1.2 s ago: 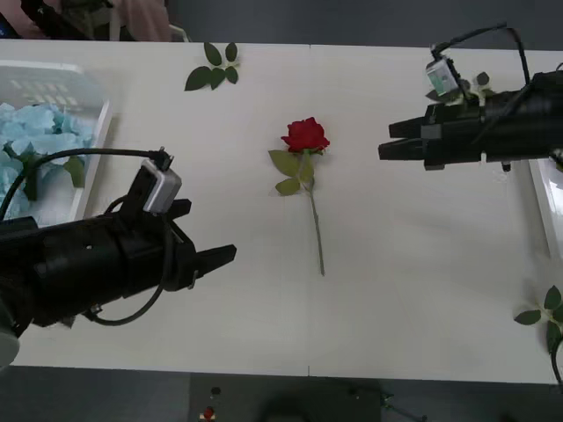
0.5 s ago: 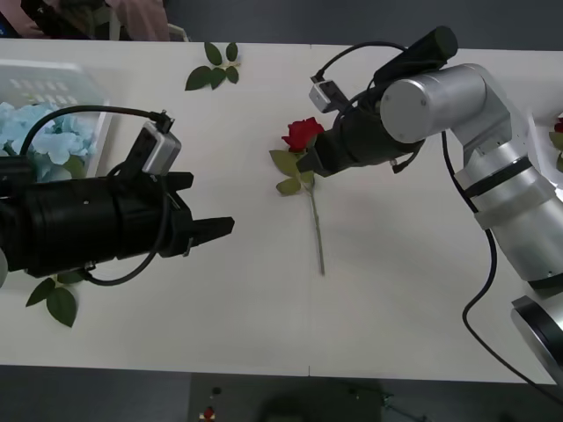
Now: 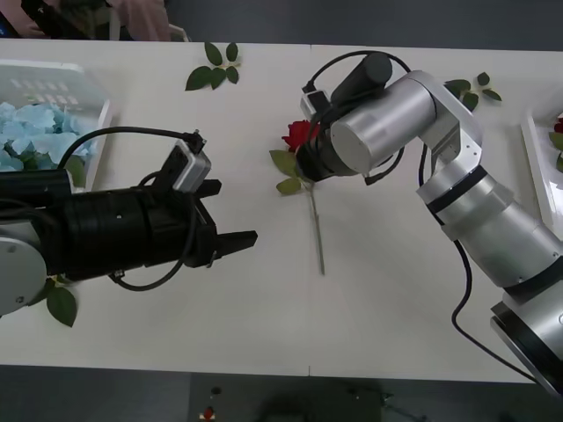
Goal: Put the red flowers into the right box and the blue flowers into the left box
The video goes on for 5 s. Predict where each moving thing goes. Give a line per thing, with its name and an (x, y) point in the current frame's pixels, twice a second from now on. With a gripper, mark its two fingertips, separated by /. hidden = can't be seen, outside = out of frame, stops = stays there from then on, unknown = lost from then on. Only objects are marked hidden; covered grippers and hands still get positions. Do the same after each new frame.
robot's right gripper: (299, 169)/(332, 158) (297, 176)/(328, 165) (304, 178)/(325, 171) (305, 173)/(305, 173) (353, 122)/(354, 122) outside outside outside outside (486, 118)/(507, 106) (437, 150)/(431, 122)

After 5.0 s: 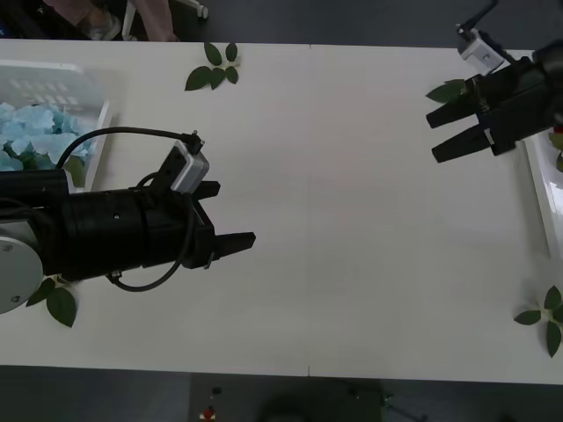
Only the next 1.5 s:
robot's right gripper: (437, 150)/(431, 122) (360, 184)/(357, 147) (326, 183)/(328, 144) (327, 181)/(330, 142)

